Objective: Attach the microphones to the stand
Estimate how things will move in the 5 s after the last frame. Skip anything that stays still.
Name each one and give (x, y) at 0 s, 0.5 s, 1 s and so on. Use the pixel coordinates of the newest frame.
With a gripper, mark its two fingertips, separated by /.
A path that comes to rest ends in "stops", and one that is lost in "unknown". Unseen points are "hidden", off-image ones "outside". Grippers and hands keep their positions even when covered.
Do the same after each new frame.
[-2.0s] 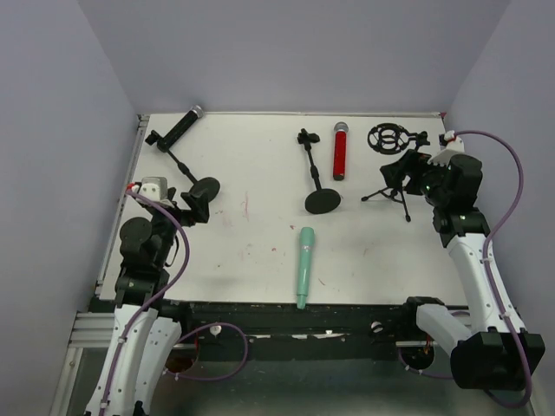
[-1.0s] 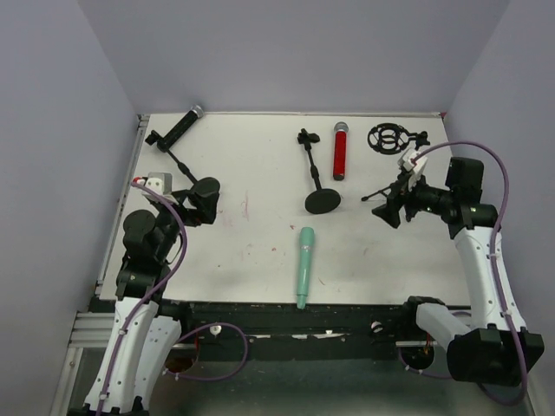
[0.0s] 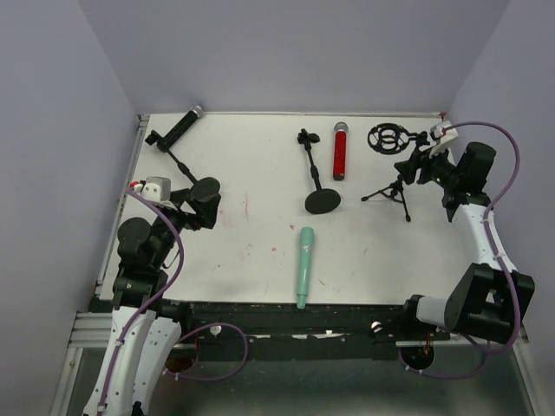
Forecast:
red microphone: (340, 151) (340, 151) (340, 151) (340, 151) (340, 151) (340, 151) (340, 151) (342, 150) (344, 150) (355, 143) (390, 101)
black tripod stand with shock mount: (395, 170) (389, 174) (370, 195) (364, 204) stops
robot's right gripper: (395, 164)/(413, 156) (398, 162)/(401, 160) (374, 183)/(376, 180) (365, 205)/(368, 193) (372, 207)/(382, 184) (394, 190)/(413, 170) (371, 150)/(392, 145) (336, 158)/(359, 156) (334, 164)/(352, 161) (354, 164)/(365, 163) (399, 119)/(412, 120)

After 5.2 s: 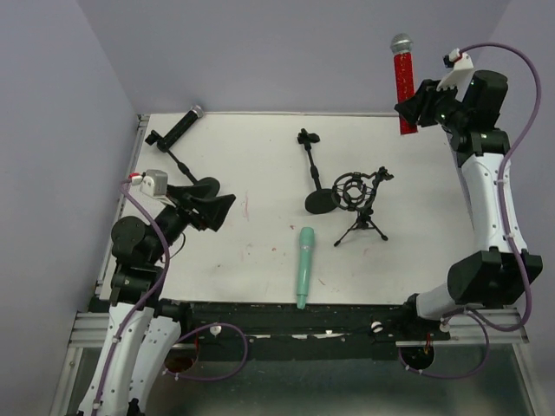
red microphone: (404, 84) (376, 101) (360, 119) (355, 128) (352, 134) (350, 139) (348, 145) (344, 153) (333, 150) (321, 147) (319, 144)
robot's left gripper: (213, 185)/(234, 194) (274, 158)/(286, 174) (332, 116)/(355, 132) (350, 110)/(365, 118) (352, 111)/(366, 117) (355, 116)/(367, 121) (356, 124)/(365, 128) (350, 133)/(359, 140) (317, 126)/(327, 137) (325, 130)/(335, 142) (327, 126)/(337, 140)
robot's right gripper: (397, 105)/(410, 104) (376, 129)/(379, 121) (365, 147)/(364, 137) (359, 157)/(357, 146) (357, 163)/(355, 152) (355, 169)/(353, 157) (355, 168)/(353, 157) (355, 176)/(353, 150) (364, 155)/(381, 130) (408, 147)/(435, 137) (390, 193)/(409, 177)

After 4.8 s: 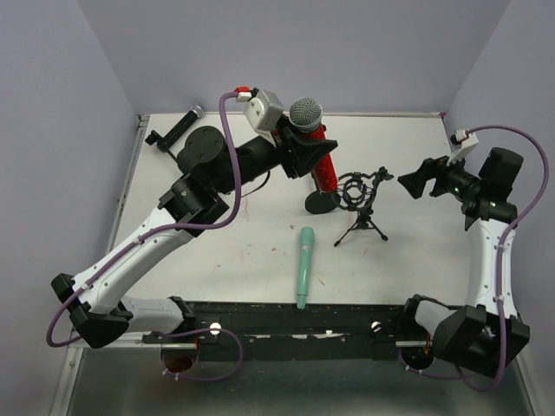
red microphone: (316, 145) (325, 144) (347, 140) (353, 146) (353, 149) (353, 152) (353, 154) (354, 156) (354, 159) (353, 161) (357, 164)
robot's left gripper: (326, 127)/(336, 140) (336, 126)/(345, 140) (357, 124)/(367, 136) (364, 130)/(373, 142) (364, 135)/(373, 146) (362, 137)/(371, 149) (363, 138)/(372, 152) (370, 140)/(378, 154) (364, 143)/(372, 157) (365, 144)/(372, 159) (372, 151)/(379, 164)
robot's right gripper: (400, 177)/(424, 168) (381, 202)/(395, 183) (367, 200)/(378, 180) stops

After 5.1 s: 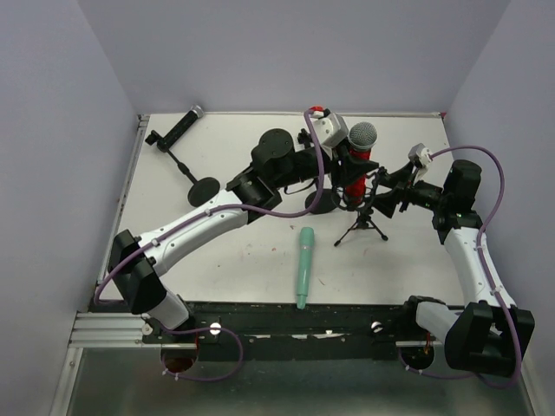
red microphone: (357, 165) (353, 173) (354, 176) (354, 178) (355, 183) stops
robot's left gripper: (371, 150)/(378, 164) (359, 161)/(368, 174) (365, 164)/(372, 176) (365, 165)/(372, 177) (364, 170)/(372, 182) (363, 172)/(371, 183) (353, 165)/(372, 189) (334, 163)/(353, 191) (267, 187)/(288, 216) (255, 190)/(277, 219) (256, 190)/(278, 220)
robot's right gripper: (365, 198)/(376, 180) (365, 198)/(376, 180) (365, 198)/(376, 180) (365, 198)/(376, 180) (365, 198)/(376, 180) (365, 198)/(376, 180) (364, 198)/(376, 180) (364, 200)/(375, 181) (364, 195)/(376, 174) (363, 198)/(370, 178) (363, 193)/(365, 186)

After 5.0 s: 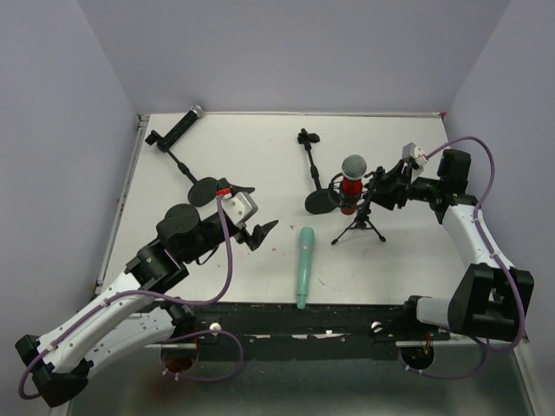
red microphone: (351, 185) (361, 153) (383, 90) (392, 85) (394, 90) stops
black tripod stand with shock mount: (360, 205) (372, 184) (391, 138) (398, 133) stops
robot's left gripper: (256, 190)/(278, 220) (254, 189)/(276, 219) (251, 187)/(274, 216) (254, 190)/(276, 218) (254, 189)/(276, 218) (251, 189)/(274, 217) (253, 190)/(275, 218) (263, 187)/(285, 209) (297, 173)/(318, 172) (305, 161)/(327, 152) (308, 173)/(327, 162)
robot's right gripper: (363, 195)/(365, 185) (377, 166)/(378, 165) (401, 117)/(401, 116) (408, 112)/(408, 111) (408, 121)/(414, 118) (408, 130)/(427, 122) (416, 141)/(438, 131) (393, 177)/(407, 167) (391, 180)/(403, 170) stops

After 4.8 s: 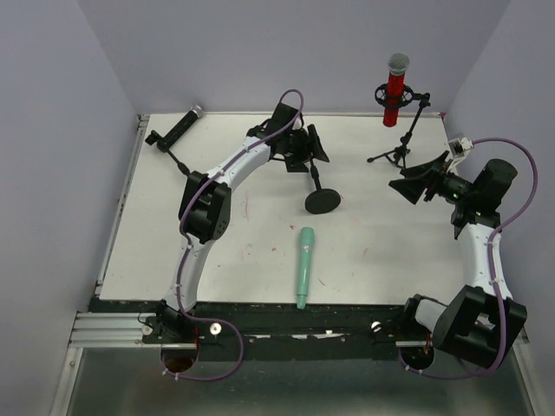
black round-base microphone stand: (317, 174) (317, 174) (317, 174) (318, 176) (321, 180) (322, 177) (316, 176) (310, 178) (307, 179) (300, 177) (281, 173)
robot's left gripper: (309, 169)/(327, 159) (304, 178)/(323, 169) (271, 165)/(294, 166) (242, 180)/(269, 188) (245, 178)/(271, 186) (258, 190)/(277, 186) (269, 187)/(282, 180) (289, 184)/(303, 178) (289, 172)/(305, 163) (303, 163)/(305, 162) (292, 163)/(292, 163)
robot's right gripper: (391, 181)/(401, 171) (359, 194)/(366, 179) (335, 203)/(333, 175) (324, 207)/(322, 194) (326, 203)/(325, 199) (329, 206)/(328, 202) (329, 209)/(328, 203) (327, 216)/(325, 210) (326, 218)/(325, 212) (326, 218)/(325, 213) (329, 232)/(320, 198)

